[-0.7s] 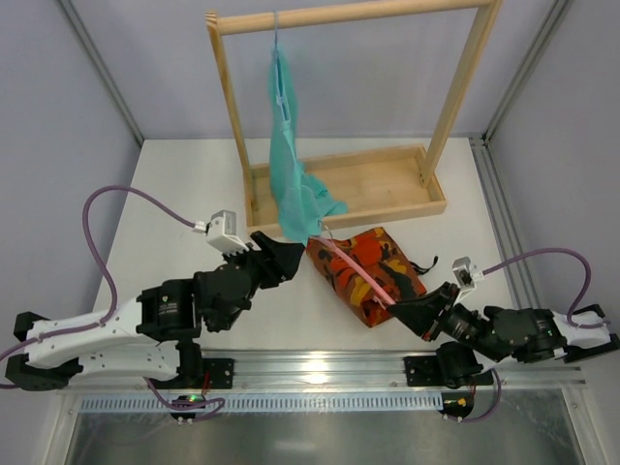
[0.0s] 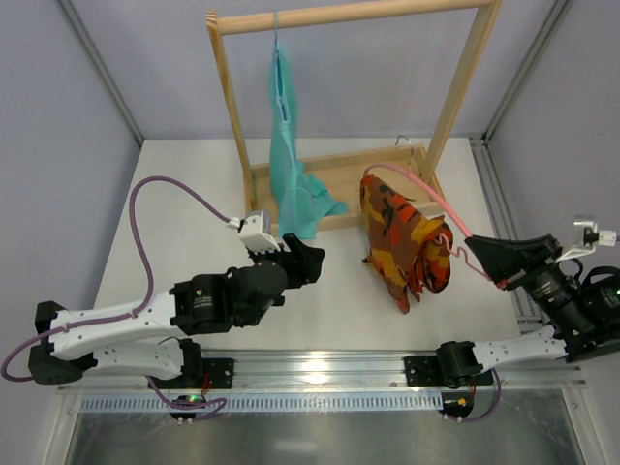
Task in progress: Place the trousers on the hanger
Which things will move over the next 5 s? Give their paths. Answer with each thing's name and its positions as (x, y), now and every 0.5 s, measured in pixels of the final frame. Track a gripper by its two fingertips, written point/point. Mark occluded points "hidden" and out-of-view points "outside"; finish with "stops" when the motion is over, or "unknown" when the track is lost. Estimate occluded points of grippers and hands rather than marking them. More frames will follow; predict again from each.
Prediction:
orange camouflage trousers: (404, 237) (409, 236) (394, 268) (378, 289) (378, 289) (378, 289) (378, 289) (378, 289) (377, 287) (378, 279) (386, 232)
pink hanger: (433, 207) (435, 193) (411, 232) (392, 274) (392, 274) (392, 274) (392, 274) (392, 274) (396, 270) (401, 256) (410, 197)
robot's left gripper: (300, 253)/(323, 250) (321, 264)/(343, 263) (327, 247)/(350, 246) (333, 263)/(356, 264) (329, 263)/(351, 263) (286, 246)/(307, 244) (271, 256)/(293, 255) (273, 263)/(295, 263) (276, 264)/(298, 263) (272, 261)/(295, 260) (282, 248)/(306, 248)
robot's right gripper: (467, 236)/(467, 235) (485, 192)/(485, 191) (491, 173)/(491, 173) (429, 253)/(430, 252) (451, 211)/(452, 209) (346, 160)/(381, 151) (420, 212)/(443, 222) (398, 236)/(412, 243) (388, 238)/(395, 241) (392, 210)/(392, 210) (402, 136)/(402, 136)

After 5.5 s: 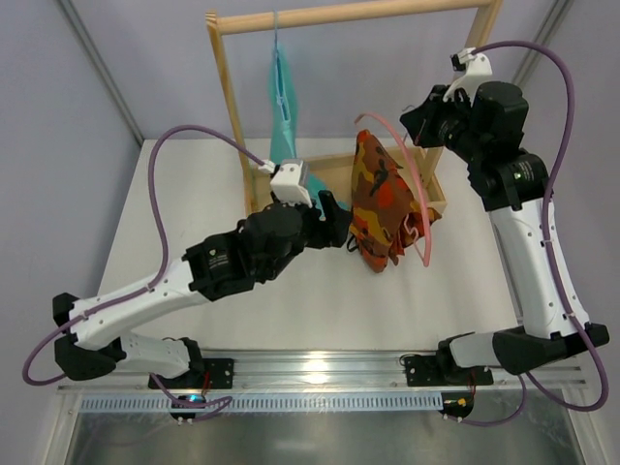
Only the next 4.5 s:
orange camouflage trousers: (386, 201) (395, 244) (390, 254) (373, 242) (373, 242) (396, 244) (400, 201) (391, 129) (381, 106) (385, 124)
pink hanger: (407, 177) (423, 211) (413, 224) (402, 215) (404, 215) (424, 213) (425, 171) (413, 96) (404, 72) (399, 73)
teal shirt on blue hanger: (294, 160) (294, 160) (287, 140) (287, 139) (287, 139) (286, 135) (292, 133) stops
robot's left gripper: (323, 211)/(351, 213) (367, 179)/(389, 166) (413, 179)/(414, 178) (413, 177)/(413, 176) (414, 175)/(414, 175) (401, 174)/(414, 161) (354, 180)/(385, 163) (333, 195)/(366, 191) (327, 209)/(359, 208) (303, 205)/(339, 210)
robot's right gripper: (402, 117)/(402, 117) (414, 155)/(414, 155) (412, 184)/(412, 184) (401, 230)/(423, 221) (405, 240)/(406, 240) (416, 221)/(418, 220) (419, 172)/(421, 172) (404, 91)/(406, 91) (392, 74)/(394, 75) (407, 142)/(442, 143)

